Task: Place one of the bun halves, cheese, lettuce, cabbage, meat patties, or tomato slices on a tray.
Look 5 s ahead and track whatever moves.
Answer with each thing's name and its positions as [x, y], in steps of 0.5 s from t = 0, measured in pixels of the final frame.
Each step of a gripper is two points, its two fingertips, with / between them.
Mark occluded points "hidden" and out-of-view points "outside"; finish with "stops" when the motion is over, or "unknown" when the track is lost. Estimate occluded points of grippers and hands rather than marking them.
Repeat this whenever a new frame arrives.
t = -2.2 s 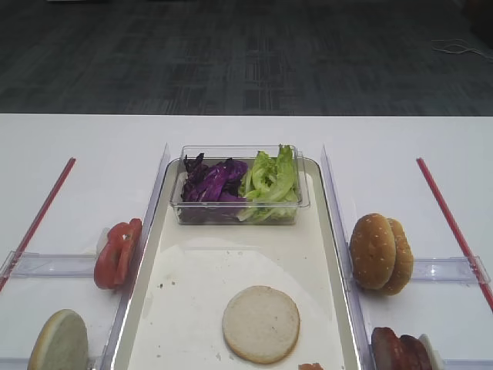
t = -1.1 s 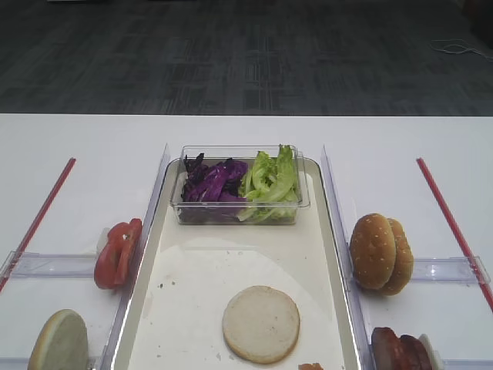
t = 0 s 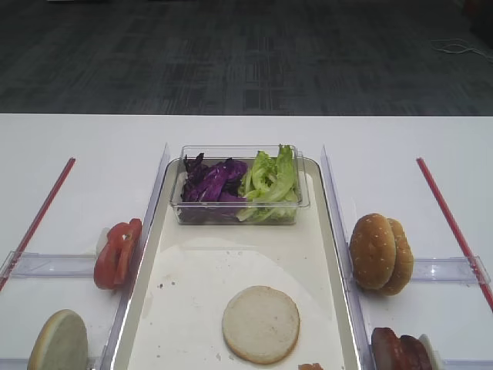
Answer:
robot's left gripper: outside outside outside/[12, 182] outside/[19, 184] [22, 194]/[60, 195] [83, 209]/[119, 210] [110, 222]/[144, 221] [121, 235]/[153, 234] [125, 248]/[156, 248] [127, 251]/[146, 251] [129, 252]/[133, 252]

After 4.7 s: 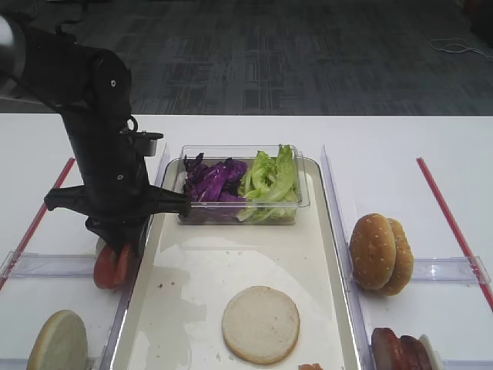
red tomato slice: [126, 253] [124, 250] [125, 234] [128, 215] [133, 218] [138, 220] [154, 272] [197, 304] [227, 292] [246, 295] [254, 306]
robot's left gripper: [127, 251]/[139, 252] [129, 253]/[132, 253] [126, 233]/[129, 233] [128, 205]/[130, 205] [137, 176]/[140, 176] [141, 214]/[143, 214] [154, 275]/[156, 275] [199, 302]/[201, 302] [236, 284]/[238, 283] [256, 297]/[258, 297] [260, 308]/[261, 307]

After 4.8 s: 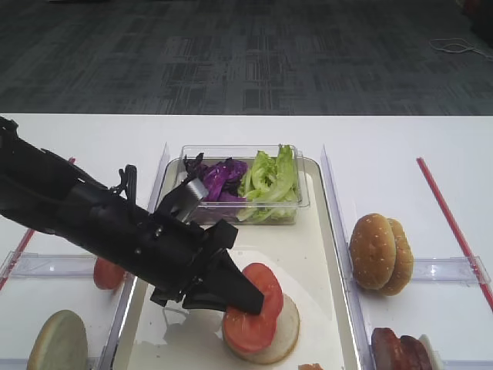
red tomato slice: [253, 308] [257, 302] [261, 297] [264, 297] [264, 302] [264, 308] [267, 311] [265, 311] [263, 308] [263, 313] [264, 317]
robot's left gripper: [258, 308]/[260, 308] [263, 299]/[265, 298] [266, 297]/[268, 296] [268, 295]/[269, 294] [267, 298]/[268, 296] [271, 298]/[272, 297] [271, 312]/[273, 311] [268, 312]/[271, 310] [265, 310]/[276, 301] [264, 313]/[275, 304] [259, 321]/[271, 312]

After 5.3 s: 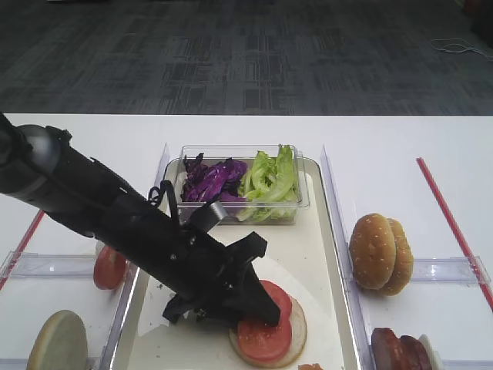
red tomato slice: [264, 320] [255, 315] [253, 311] stops
pale round bun half: [268, 328] [261, 322] [260, 318] stops
robot's left gripper: [264, 330]/[276, 322] [253, 323]/[268, 316] [244, 311]/[260, 306] [225, 295]/[242, 291] [184, 262]/[202, 261] [138, 232]/[161, 234] [113, 203]/[139, 204] [37, 170]/[64, 168] outside/[1, 197] outside outside

